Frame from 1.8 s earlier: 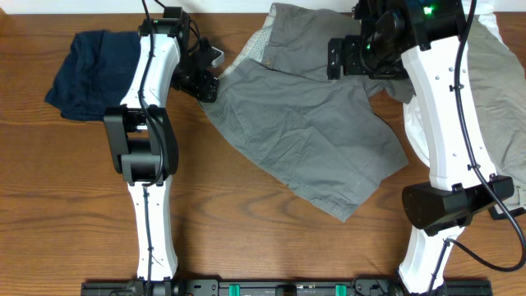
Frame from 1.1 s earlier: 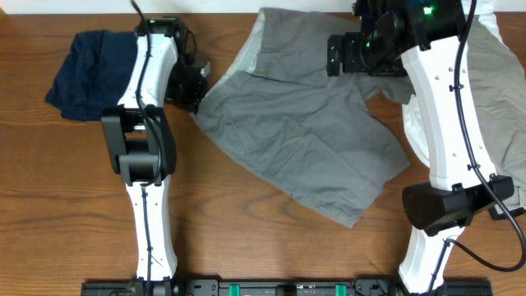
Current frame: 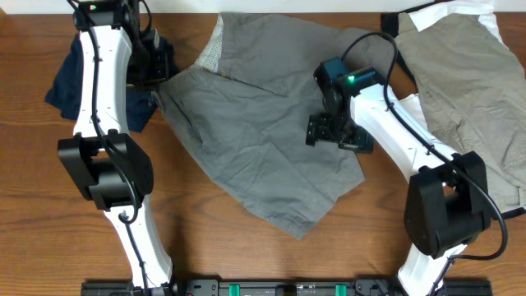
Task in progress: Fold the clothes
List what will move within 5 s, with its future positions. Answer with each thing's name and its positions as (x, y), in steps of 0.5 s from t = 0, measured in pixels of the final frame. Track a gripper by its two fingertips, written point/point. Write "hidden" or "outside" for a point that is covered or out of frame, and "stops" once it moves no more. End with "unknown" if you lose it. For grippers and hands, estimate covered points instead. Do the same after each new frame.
grey shorts: (275, 111) (284, 110) (293, 109) (303, 109) (312, 109) (312, 109) (312, 109) (312, 109) (310, 111) (307, 113) (306, 114)
robot's left gripper: (158, 88)/(159, 88) (157, 88)/(158, 88) (157, 91)/(158, 91) (164, 103)/(165, 102) (158, 102)/(170, 101) (153, 106)/(171, 103) (183, 138)/(200, 134) (187, 145)/(206, 140) (202, 140)/(203, 139) (194, 142)/(195, 142) (190, 140)/(191, 140)
robot's right gripper: (315, 144)/(354, 150) (336, 148)/(360, 153) (353, 145)/(353, 145) (395, 122)/(395, 122) (381, 90)/(409, 96) (377, 118)/(413, 129) (354, 163)/(385, 177) (348, 173)/(377, 189) (346, 178)/(375, 193) (344, 196)/(373, 212) (344, 210)/(369, 225)

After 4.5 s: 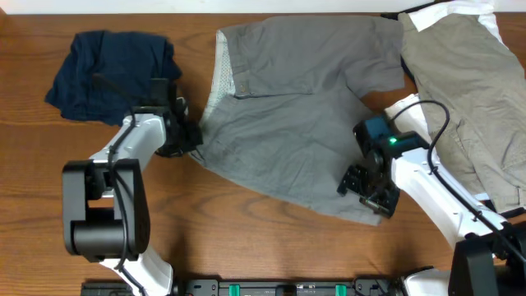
grey shorts: (307, 113) (306, 114) (306, 114) (306, 114) (303, 111) (294, 105) (286, 105) (284, 112) (282, 119) (276, 114) (274, 111)
robot's left gripper: (194, 142)/(195, 142) (190, 140)/(191, 140) (190, 141)/(191, 141) (190, 141)/(191, 141) (190, 143)/(190, 142) (176, 133)/(177, 133) (167, 153)/(168, 152) (164, 144)/(165, 144) (175, 105)/(175, 105) (170, 89)/(174, 87) (153, 110)/(186, 95)
robot's right gripper: (344, 196)/(373, 212) (344, 210)/(369, 225) (351, 220)/(358, 225) (345, 215)/(370, 229) (356, 222)/(356, 222) (387, 172)/(388, 173) (408, 167)/(409, 167) (418, 136)/(418, 136) (390, 87)/(390, 87) (356, 65)/(364, 66) (332, 77)/(365, 79)

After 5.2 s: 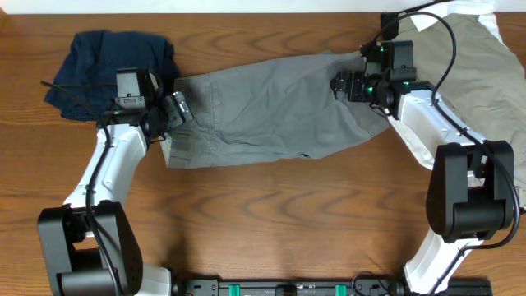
grey shorts: (274, 110) (274, 110) (274, 110) (272, 116) (270, 119) (269, 121) (269, 121) (269, 121) (267, 121) (256, 126) (245, 123)
robot's left gripper: (155, 122)/(187, 107) (170, 134)/(192, 125) (184, 143)/(192, 141) (181, 152)/(182, 151) (173, 178)/(194, 169) (146, 171)/(167, 156) (148, 171)/(173, 154) (165, 151)/(181, 140) (176, 147)/(176, 147) (160, 143)/(161, 142) (145, 121)/(146, 121)
robot's right gripper: (332, 84)/(363, 85) (326, 95)/(352, 94) (328, 99)/(351, 99) (333, 99)/(347, 99) (329, 100)/(351, 100) (331, 95)/(356, 93) (328, 96)/(354, 94) (328, 96)/(354, 94) (328, 98)/(353, 97) (338, 99)/(338, 99) (328, 109)/(328, 109)

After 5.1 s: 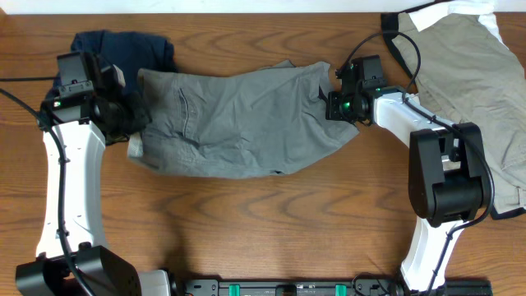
grey shorts: (242, 121) (261, 115) (284, 113) (288, 114) (290, 115) (288, 115) (289, 115) (290, 116) (308, 123) (320, 133) (319, 135)
robot's left gripper: (143, 116)/(144, 116) (199, 83)/(200, 83) (259, 72)/(260, 71) (296, 83)/(297, 83) (276, 85)/(312, 86) (200, 47)/(242, 42) (168, 64)/(211, 61) (166, 64)/(210, 62) (166, 64)/(210, 62) (169, 68)/(212, 67) (172, 67)/(214, 66)
robot's right gripper: (327, 109)/(327, 109) (327, 110)/(327, 110) (327, 111)/(327, 111) (327, 111)/(327, 111) (331, 104)/(331, 104) (316, 78)/(331, 78) (275, 95)/(296, 77) (286, 98)/(286, 98) (330, 117)/(330, 117) (334, 150)/(338, 151) (329, 149)/(342, 145)

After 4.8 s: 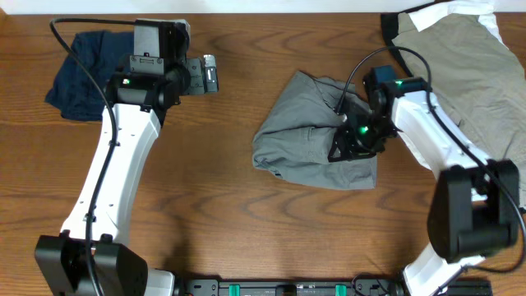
grey shorts: (319, 135) (319, 135) (319, 135) (319, 135) (318, 134) (317, 134) (306, 130) (290, 123) (278, 118) (278, 118) (275, 113)
robot's left gripper: (172, 70)/(214, 68) (172, 66)/(214, 64) (172, 66)/(214, 64) (171, 66)/(213, 64) (171, 68)/(214, 67) (177, 75)/(218, 74) (178, 76)/(219, 74) (177, 76)/(218, 75) (183, 86)/(223, 85) (220, 134)/(255, 139) (225, 154)/(249, 158)
robot's right gripper: (330, 159)/(340, 158) (331, 132)/(345, 124) (322, 141)/(328, 138) (324, 162)/(328, 161) (321, 160)/(333, 159) (350, 134)/(371, 137) (346, 146)/(362, 148) (305, 121)/(319, 120) (305, 88)/(334, 89) (339, 77)/(373, 80) (339, 77)/(373, 80)

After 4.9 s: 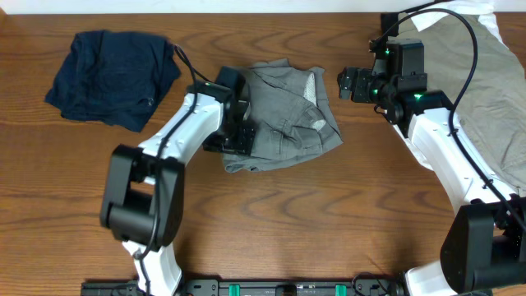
grey shorts: (278, 118) (267, 100) (253, 89) (247, 87) (247, 87) (246, 86) (240, 77) (230, 69) (235, 66) (239, 80) (242, 86)
robot's left gripper: (228, 149)/(251, 153) (208, 123)/(236, 129) (158, 79)/(191, 83) (221, 64)/(253, 87) (260, 88)/(284, 116) (269, 101)/(288, 130) (273, 91)/(279, 100) (257, 86)/(258, 87) (226, 32)/(227, 33) (207, 34)/(208, 34) (238, 57)/(239, 58)
robot's right gripper: (339, 77)/(373, 80) (341, 76)/(375, 79) (341, 76)/(376, 79) (341, 76)/(377, 79) (347, 73)/(384, 77) (356, 72)/(393, 78) (355, 75)/(391, 81) stops

